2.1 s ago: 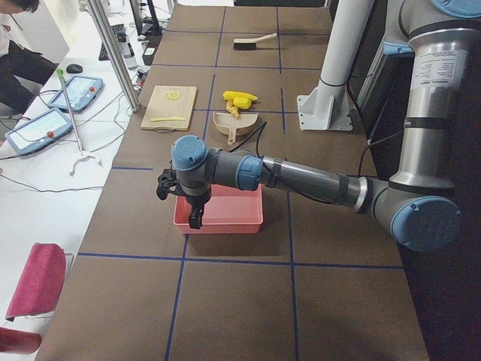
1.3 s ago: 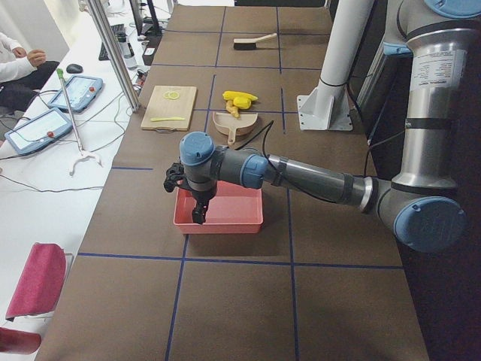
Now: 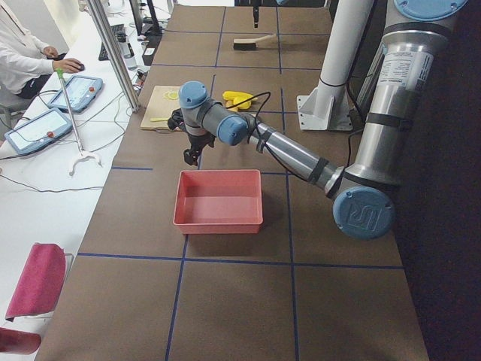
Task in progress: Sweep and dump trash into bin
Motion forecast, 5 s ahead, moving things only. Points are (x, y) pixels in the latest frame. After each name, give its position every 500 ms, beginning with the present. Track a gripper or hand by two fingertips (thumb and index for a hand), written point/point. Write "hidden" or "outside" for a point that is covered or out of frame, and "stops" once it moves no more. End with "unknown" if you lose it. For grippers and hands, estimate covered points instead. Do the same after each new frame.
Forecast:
hand brush with black bristles: (253, 42) (253, 42) (253, 42) (252, 43) (251, 44) (248, 49) (247, 57) (246, 66) (245, 67) (247, 71) (250, 74)
left gripper: (189, 165)/(198, 162) (189, 162)/(198, 159) (189, 160)/(199, 157) (190, 157)/(199, 154) (190, 152)/(200, 149) (197, 141)/(216, 135) (209, 136)/(231, 131) (220, 136)/(242, 134) (223, 137)/(244, 136) (224, 137)/(241, 136) (226, 136)/(238, 136)
right gripper: (256, 28)/(256, 25) (260, 35)/(260, 31) (265, 42)/(265, 37) (266, 46)/(266, 40) (265, 46)/(265, 41) (262, 50)/(262, 45) (261, 59)/(261, 53) (260, 66)/(260, 61) (260, 67)/(260, 61) (262, 71)/(262, 66) (264, 75)/(264, 70)
hand on the right: (53, 56)/(58, 55) (78, 45)/(84, 44) (104, 34)/(110, 32) (118, 28)/(124, 27) (117, 29)/(123, 28) (117, 29)/(123, 29) (117, 29)/(123, 28) (116, 28)/(122, 27) (114, 29)/(119, 28) (108, 34)/(114, 34) (102, 40)/(108, 40)

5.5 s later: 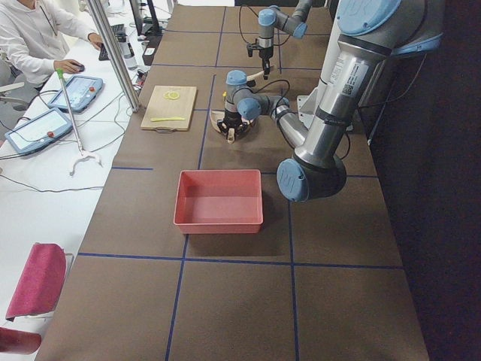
hand brush with black bristles: (253, 78) (253, 82) (254, 86) hidden hidden hidden hidden hidden (234, 58) (231, 54) (229, 50)
beige dustpan: (232, 123) (232, 122) (232, 121) (233, 117) (234, 113) (235, 109) (231, 106) (227, 103) (222, 100) (214, 106) (207, 118)
yellow corn cob: (240, 96) (239, 97) (239, 98) (239, 99) (239, 101) (238, 102) (233, 99) (228, 95) (223, 91) (215, 96) (207, 106)
tan ginger root: hidden hidden hidden hidden hidden (229, 108) (226, 106) (223, 103) (219, 100) (212, 107) (205, 120)
left gripper: (227, 136)/(235, 136) (226, 134)/(234, 134) (225, 133)/(233, 133) (226, 129)/(235, 129) (228, 124)/(237, 124) (231, 120)/(239, 120) (229, 118)/(237, 118) (227, 117)/(236, 116) (226, 115)/(234, 115) (222, 125)/(230, 123) (218, 140)/(226, 137)
right gripper: (266, 79)/(266, 74) (266, 83)/(266, 78) (265, 88)/(265, 82) (265, 90)/(265, 85) (264, 92)/(264, 88) (263, 95)/(263, 90) (259, 84)/(259, 79) (255, 72)/(255, 67) (250, 61)/(250, 55) (248, 55)/(248, 50) (246, 51)/(246, 46)

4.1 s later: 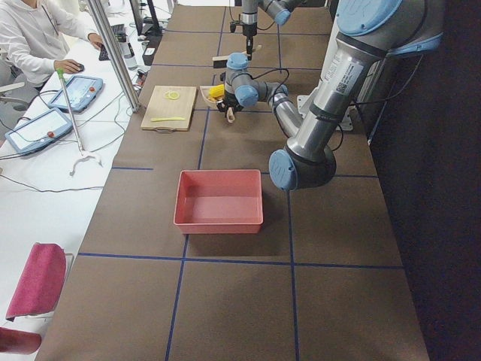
beige dustpan: (222, 99) (213, 108) (207, 124) (209, 156) (211, 187) (210, 198) (209, 209) (207, 217) (202, 220) (198, 183) (199, 144)
yellow corn cob: (222, 90) (213, 97) (208, 111) (210, 142) (213, 171) (210, 177) (208, 183) (207, 187) stops
yellow toy potato: hidden hidden hidden hidden hidden hidden hidden (234, 207) (234, 194) stops
tan ginger root: (219, 99) (210, 109) (205, 125) (206, 155) (207, 185) (205, 195) (203, 206) (204, 212) (215, 206) stops
left gripper: (225, 115)/(234, 114) (221, 127)/(229, 125) (218, 145)/(227, 142) (219, 178)/(228, 175) (219, 210)/(230, 208) (215, 221)/(226, 219) (211, 232)/(222, 230) (203, 238)/(215, 238) (184, 230)/(196, 234) (184, 201)/(194, 204) (190, 169)/(199, 170)
hand on the right: (96, 46)/(102, 46) (96, 46)/(102, 46) (96, 46)/(102, 46) (96, 46)/(102, 46) (96, 46)/(102, 46) (96, 46)/(102, 46) (96, 46)/(102, 46) (96, 45)/(102, 45) (96, 39)/(102, 41) (96, 38)/(101, 40) (94, 35)/(99, 36)

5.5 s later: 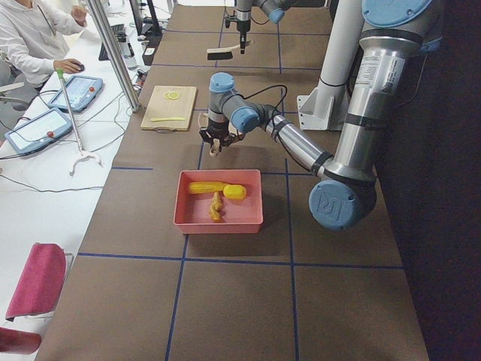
hand brush with black bristles: (227, 51) (227, 52) (227, 53) (227, 53) (230, 50) (235, 46) (240, 42) (244, 40) (247, 37) stops
beige dustpan: (220, 132) (230, 128) (240, 124) stops
left gripper: (211, 150)/(219, 151) (223, 145)/(232, 145) (235, 139)/(243, 139) (223, 136)/(240, 139) (214, 144)/(236, 147) (206, 158)/(230, 158) (198, 172)/(225, 171) (193, 191)/(220, 185) (188, 209)/(215, 200) (184, 223)/(212, 212) (183, 229)/(211, 215)
right gripper: (242, 53)/(242, 48) (242, 54)/(242, 49) (242, 55)/(242, 50) (242, 55)/(242, 50) (245, 52)/(245, 46) (250, 47)/(250, 41) (255, 42)/(255, 37) (258, 40)/(258, 35) (261, 38)/(261, 34) (263, 36)/(263, 31) (261, 32)/(261, 28)
hand on the left: (76, 70)/(83, 66) (76, 70)/(83, 66) (76, 70)/(83, 66) (76, 70)/(83, 66) (73, 67)/(80, 65) (68, 62)/(73, 62) (63, 59)/(67, 61) (56, 70)/(60, 72) (49, 80)/(53, 82) (44, 88)/(47, 89) outside
hand on the right: (80, 14)/(84, 10) outside outside (86, 22)/(92, 23) (86, 22)/(92, 23) (86, 23)/(91, 24) (85, 25)/(90, 26) (75, 38)/(80, 39) (66, 51)/(70, 51) (56, 60)/(61, 60) (48, 58)/(51, 60)

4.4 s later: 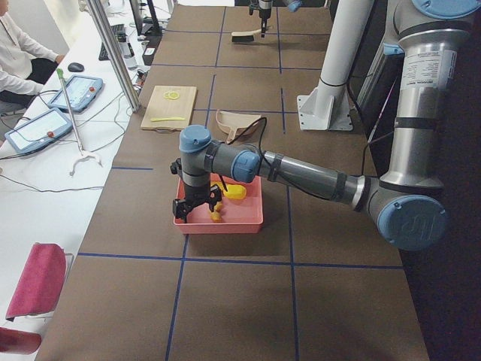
left gripper: (184, 222)/(212, 211) (183, 227)/(211, 214) (183, 233)/(210, 218) (183, 239)/(208, 225) (188, 252)/(203, 243) (198, 262)/(203, 258) (223, 262)/(225, 257) (232, 261)/(233, 257) (226, 260)/(227, 255) (221, 258)/(222, 254) (218, 261)/(220, 256)
right gripper: (263, 37)/(263, 32) (261, 33)/(261, 29) (259, 29)/(260, 25) (258, 26)/(259, 23) outside outside outside outside outside outside outside
hand on the right: (59, 61)/(63, 60) (50, 59)/(54, 60) (42, 57)/(44, 60) (35, 55)/(37, 60) outside outside outside outside outside (59, 61)/(63, 60) outside

